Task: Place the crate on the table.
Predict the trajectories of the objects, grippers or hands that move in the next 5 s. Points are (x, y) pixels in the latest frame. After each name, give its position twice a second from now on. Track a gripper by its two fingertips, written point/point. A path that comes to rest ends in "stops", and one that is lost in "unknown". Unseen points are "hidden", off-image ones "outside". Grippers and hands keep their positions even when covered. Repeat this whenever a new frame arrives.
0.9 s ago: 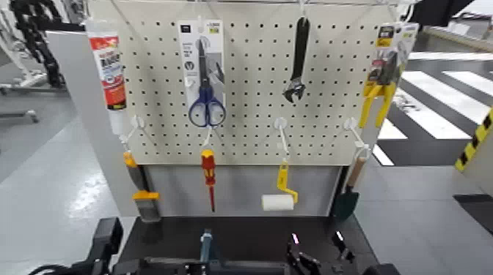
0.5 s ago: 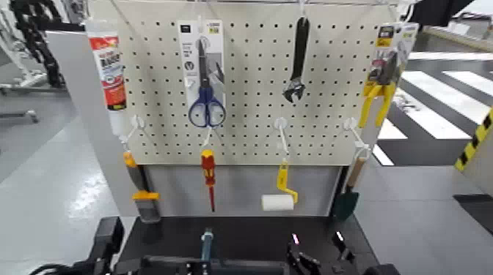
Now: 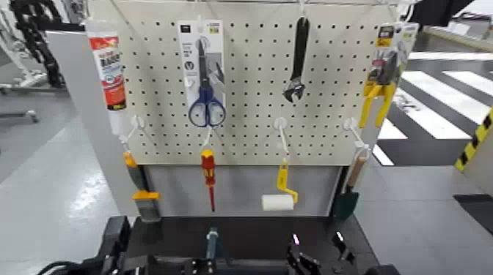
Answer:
dark blue crate with handle: (214, 269) (217, 267) (220, 263) (227, 258) (233, 255) (237, 253) stops
left gripper: (214, 263)/(213, 269) (219, 251)/(218, 257) (222, 235)/(221, 242) (229, 223)/(229, 230) (238, 218)/(237, 225) (243, 215)/(243, 222) (242, 214)/(242, 223) (237, 209)/(237, 229) (235, 206)/(229, 230) (233, 212)/(210, 223) (220, 218)/(182, 224)

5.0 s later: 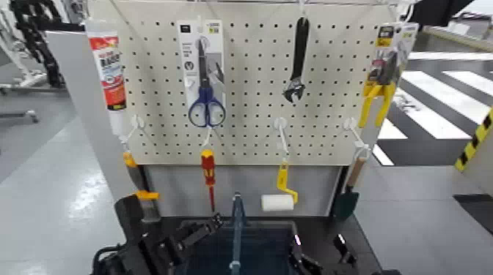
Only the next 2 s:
left gripper: (220, 218)/(182, 224) (198, 214)/(161, 215) (183, 224)/(139, 222) (178, 237)/(131, 235) (180, 240)/(132, 237)

